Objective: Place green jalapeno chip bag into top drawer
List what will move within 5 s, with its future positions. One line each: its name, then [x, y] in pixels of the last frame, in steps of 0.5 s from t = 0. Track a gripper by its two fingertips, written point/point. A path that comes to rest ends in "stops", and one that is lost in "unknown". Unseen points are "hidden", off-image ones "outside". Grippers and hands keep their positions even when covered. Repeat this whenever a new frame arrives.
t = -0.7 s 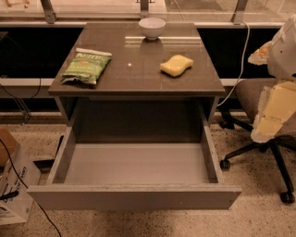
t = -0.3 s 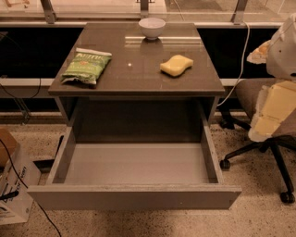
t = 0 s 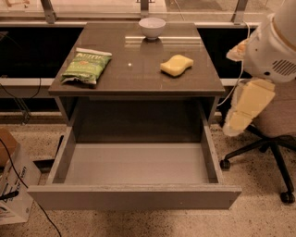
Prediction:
robot gripper with yellow fingers: [229, 132]/[228, 56] [184, 120]/[188, 53] [167, 117]/[174, 53] [156, 114]/[166, 52] [129, 102]/[146, 48] [112, 95]/[131, 49] [100, 90]/[118, 51] [91, 86]/[108, 51] [81, 86]/[96, 52] [73, 88]/[86, 58] [75, 85]/[83, 63]

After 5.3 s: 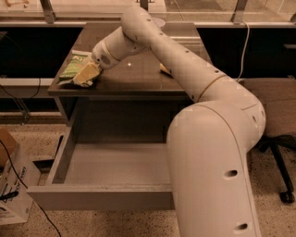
green jalapeno chip bag: [82, 69] [85, 69] [93, 74] [103, 81] [122, 93] [132, 103] [133, 124] [131, 144] [130, 151] [129, 155] [129, 160]
robot gripper with yellow fingers: [77, 81]/[84, 64] [81, 69]/[83, 60] [90, 68]/[91, 63] [102, 74]/[102, 68] [124, 88]/[125, 82] [133, 106]/[132, 100] [134, 122]/[133, 116] [132, 135]/[132, 130] [131, 144]/[132, 140] [129, 151]/[131, 142] [125, 159]/[133, 137]

